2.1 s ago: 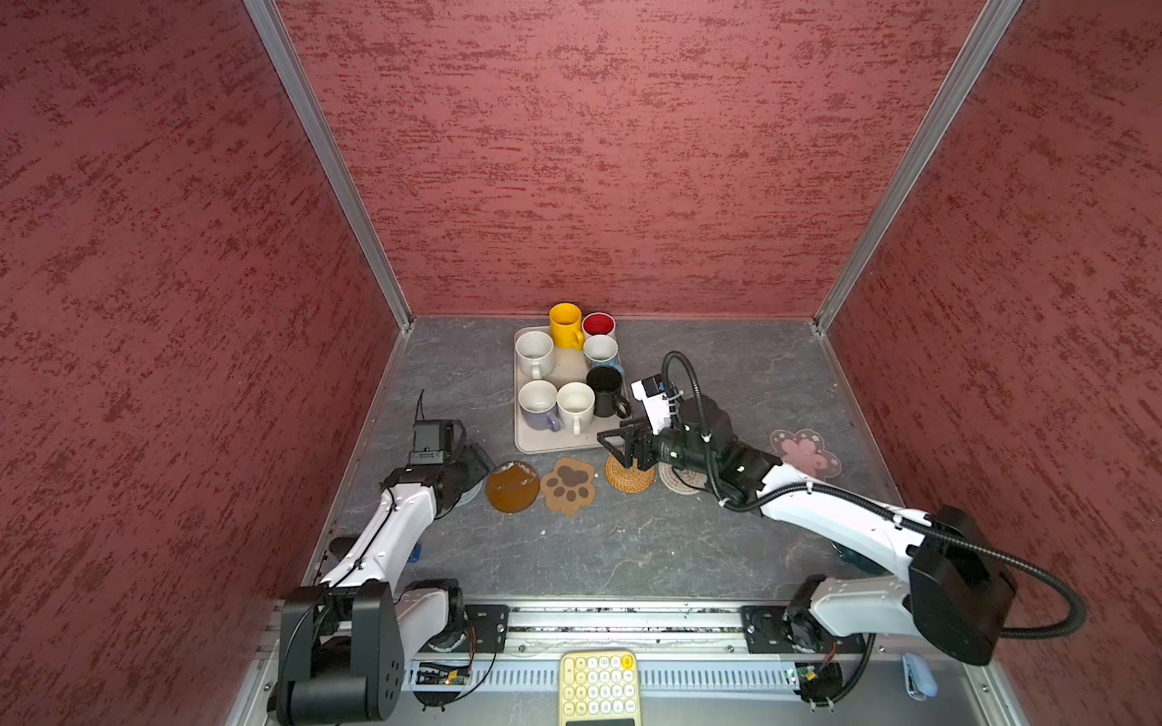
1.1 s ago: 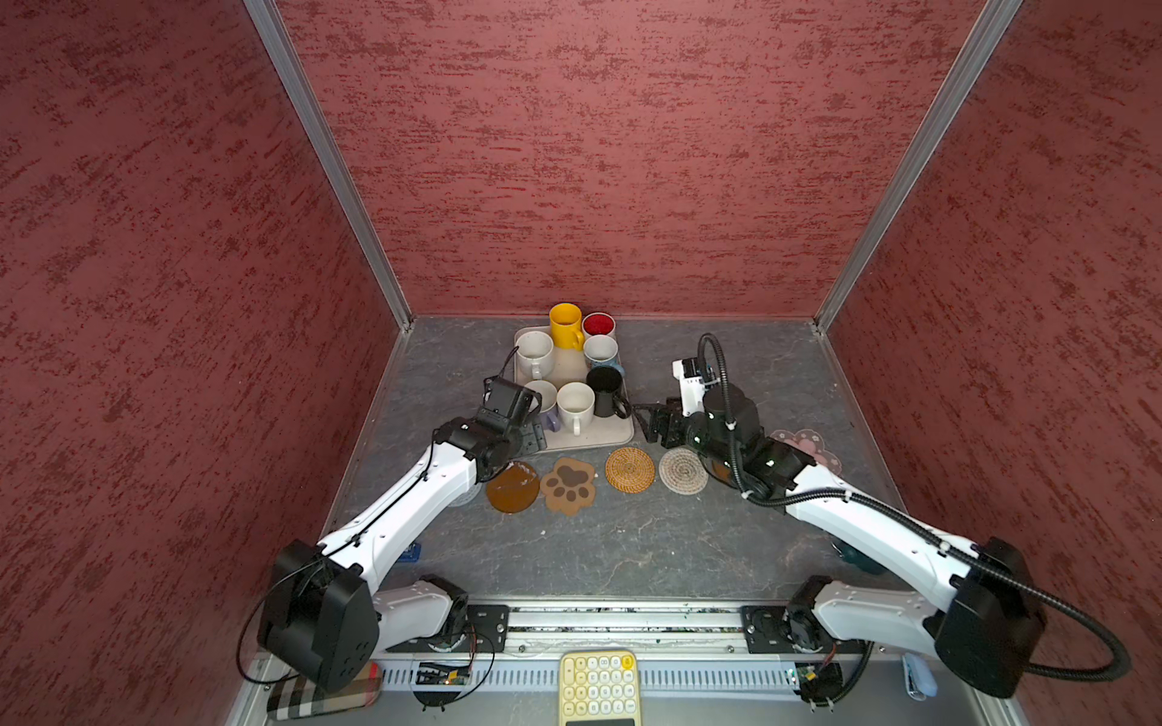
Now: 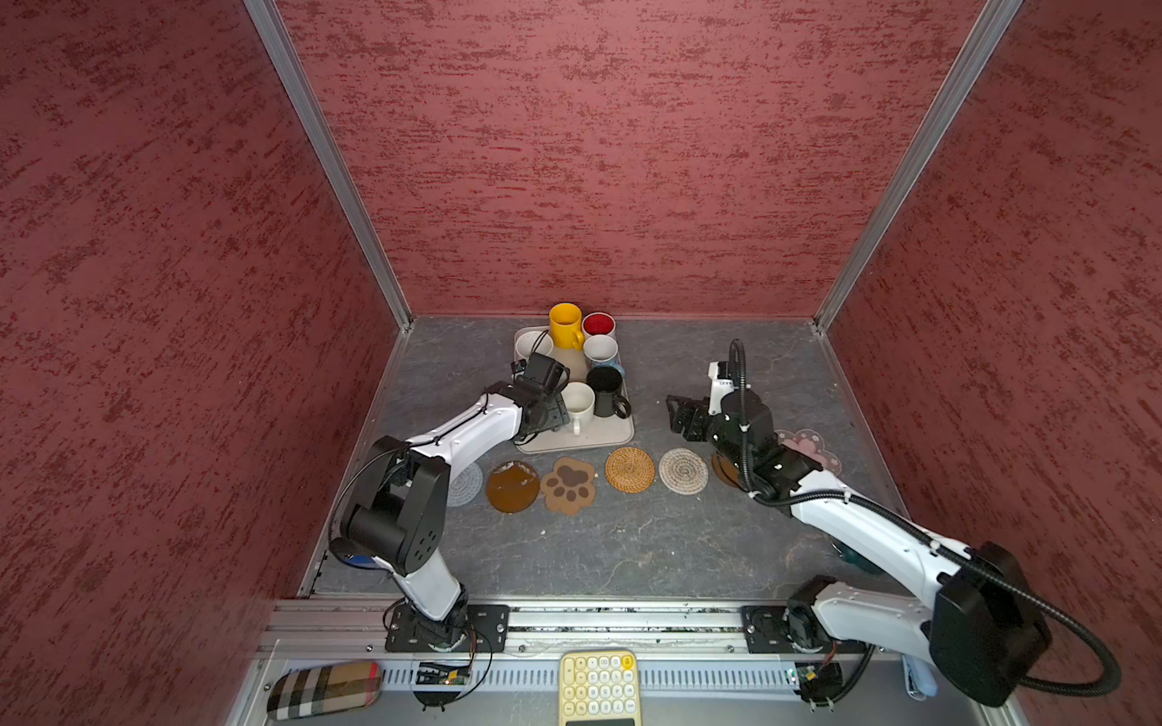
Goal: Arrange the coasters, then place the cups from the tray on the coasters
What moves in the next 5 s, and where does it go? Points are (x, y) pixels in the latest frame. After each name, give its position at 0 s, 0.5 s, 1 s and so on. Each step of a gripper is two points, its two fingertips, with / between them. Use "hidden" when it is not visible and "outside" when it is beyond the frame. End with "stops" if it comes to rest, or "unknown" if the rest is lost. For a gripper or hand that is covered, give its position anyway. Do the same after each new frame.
robot's left gripper: (522, 425)/(557, 414) (525, 427)/(550, 418) (522, 430)/(536, 424) (530, 426)/(536, 424) (527, 430)/(533, 428) (515, 431)/(521, 429) (487, 456)/(493, 454) (459, 476)/(466, 473) (450, 487)/(457, 483) (454, 483)/(460, 479) (460, 478)/(466, 474)
robot's right gripper: (669, 399)/(703, 401) (669, 399)/(703, 401) (667, 401)/(701, 403) (666, 402)/(700, 404) (665, 402)/(699, 404) (655, 403)/(690, 402) (641, 405)/(674, 402) (633, 410)/(666, 405) stops

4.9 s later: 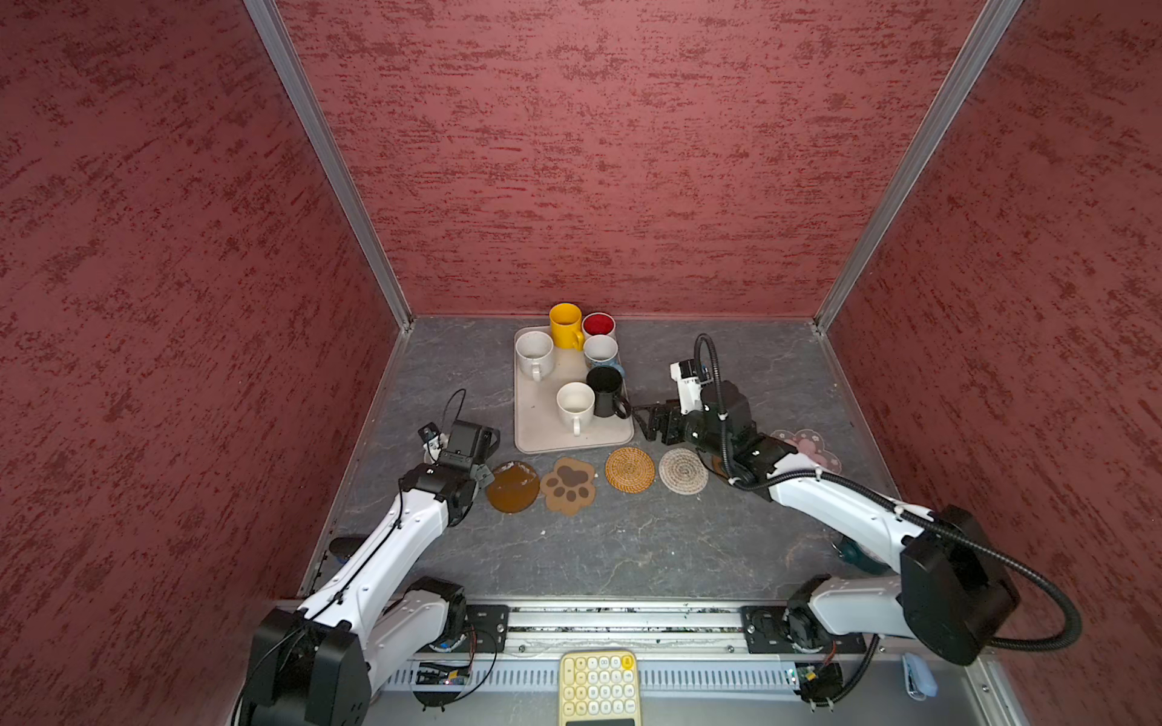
robot's left gripper: (460, 478)/(466, 474) (455, 483)/(471, 472) (444, 477)/(486, 452) (490, 441)/(538, 433) (540, 431)/(576, 433) (564, 424)/(592, 425) (571, 424)/(586, 423) (575, 423)/(580, 423) (571, 420)/(576, 420) (543, 440)/(549, 439) (521, 477)/(527, 476)
robot's right gripper: (632, 410)/(664, 405) (632, 410)/(665, 405) (632, 411)/(665, 405) (640, 410)/(676, 405) (670, 399)/(708, 398) (690, 409)/(729, 414) (691, 410)/(730, 415) (691, 409)/(730, 414) (689, 410)/(728, 415) (679, 402)/(718, 406) (657, 399)/(695, 400)

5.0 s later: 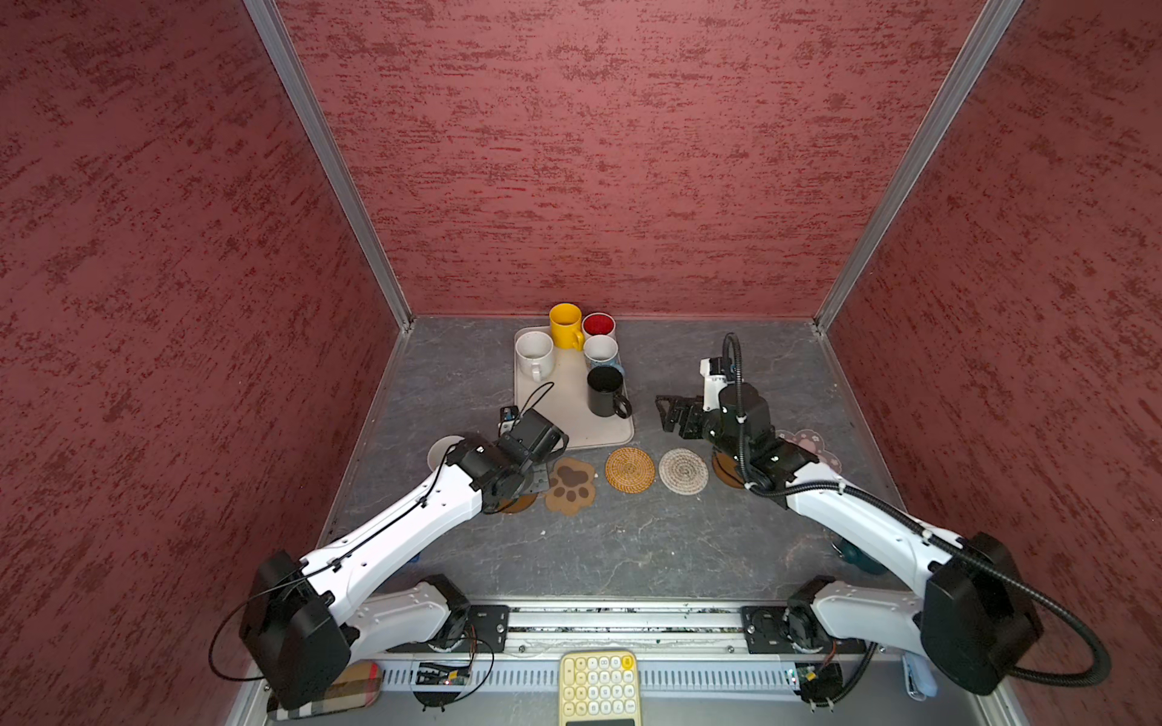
black mug: (606, 390) (606, 390) (606, 390) (606, 390) (606, 390) (606, 390) (606, 390) (606, 391) (603, 394) (598, 404) (592, 414)
robot's left gripper: (522, 474)/(528, 473) (517, 486)/(523, 485) (514, 491)/(520, 490) (516, 491)/(522, 490) (500, 489)/(543, 482) (487, 460)/(539, 453) (474, 448)/(526, 441) (479, 442)/(528, 433) (481, 440)/(529, 431) (477, 444)/(525, 434) (472, 451)/(520, 441)
robot's right gripper: (658, 399)/(696, 400) (651, 401)/(688, 401) (651, 401)/(688, 402) (652, 401)/(687, 402) (646, 412)/(679, 409) (627, 421)/(655, 413) (617, 415)/(640, 407) (614, 415)/(631, 408) (616, 412)/(624, 408) (615, 412)/(620, 410) (607, 426)/(613, 423)

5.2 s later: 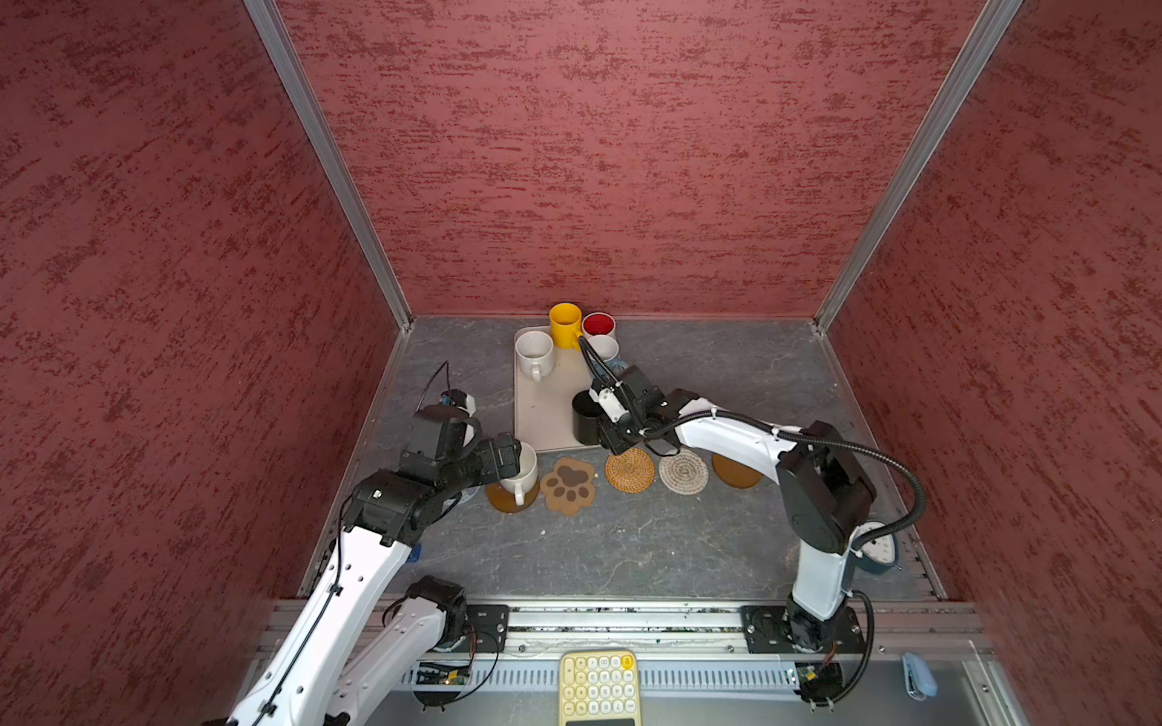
black mug: (590, 417) (577, 436) (573, 458) (570, 464) stops
robot's left gripper: (471, 456)/(519, 446) (470, 460)/(518, 450) (471, 466)/(519, 456) (470, 467)/(518, 458) (468, 466)/(516, 456) (469, 466)/(517, 457) (469, 466)/(517, 458) (469, 466)/(517, 458) (471, 467)/(519, 458) (486, 441)/(534, 432) (508, 411)/(555, 406)
robot's right gripper: (603, 439)/(609, 435) (595, 459)/(600, 454) (592, 482)/(597, 477) (591, 488)/(596, 483) (590, 492)/(595, 487) (588, 492)/(593, 486) (586, 493)/(591, 488) (582, 494)/(590, 486) (569, 493)/(592, 470) (592, 480)/(623, 451) (634, 449)/(669, 432)

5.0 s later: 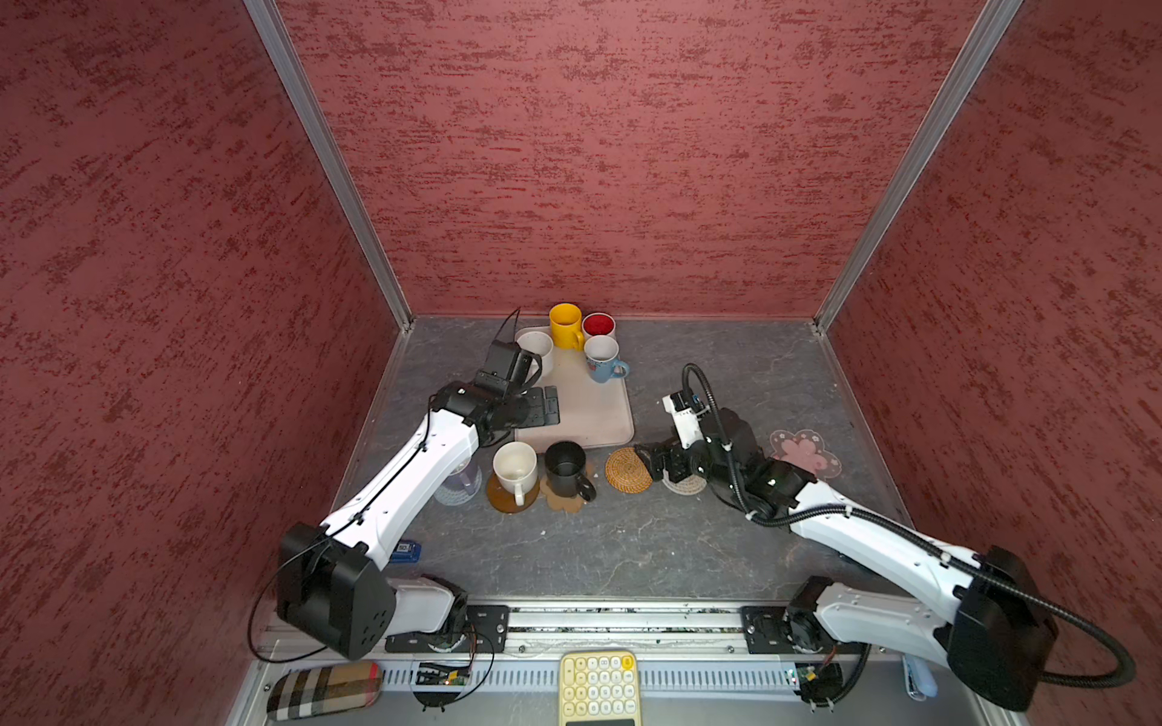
robot's left gripper: (508, 411)/(555, 406) (522, 377)/(558, 371) (528, 370)/(553, 366) (520, 377)/(555, 370) (504, 382)/(548, 372) (503, 388)/(548, 381) (499, 396)/(544, 389) stops
robot's right gripper: (634, 449)/(669, 432) (629, 404)/(662, 395) (630, 348)/(662, 344) (626, 361)/(649, 356) (620, 362)/(637, 356) (620, 371)/(635, 364) (615, 369)/(628, 363) (606, 379)/(617, 374) (610, 378)/(615, 375) stops

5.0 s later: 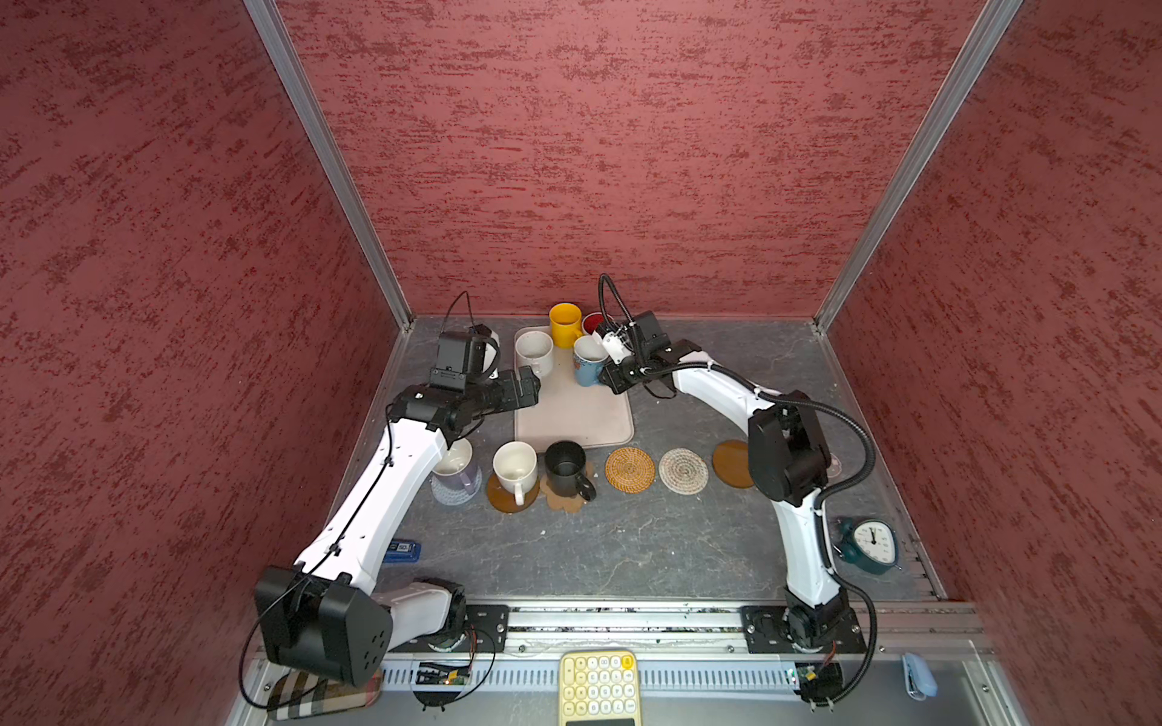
blue mug with white interior: (592, 359) (604, 361) (619, 398) (634, 438) (636, 448) stops
robot's left gripper: (494, 392)/(538, 383) (500, 393)/(545, 388) (505, 396)/(552, 393) (505, 397)/(552, 394) (509, 399)/(556, 398) (510, 399)/(556, 399) (510, 399)/(556, 399) (510, 401)/(557, 401) (516, 395)/(559, 392) (551, 348)/(583, 345) (563, 332)/(586, 330)
robot's right gripper: (603, 377)/(607, 374) (614, 379)/(619, 376) (631, 423)/(636, 419) (644, 461)/(649, 458) (645, 474)/(650, 471) (648, 470)/(653, 467) (646, 473)/(651, 470) (637, 472)/(651, 464) (632, 463)/(661, 449) (644, 416)/(677, 409) (645, 405)/(678, 402)

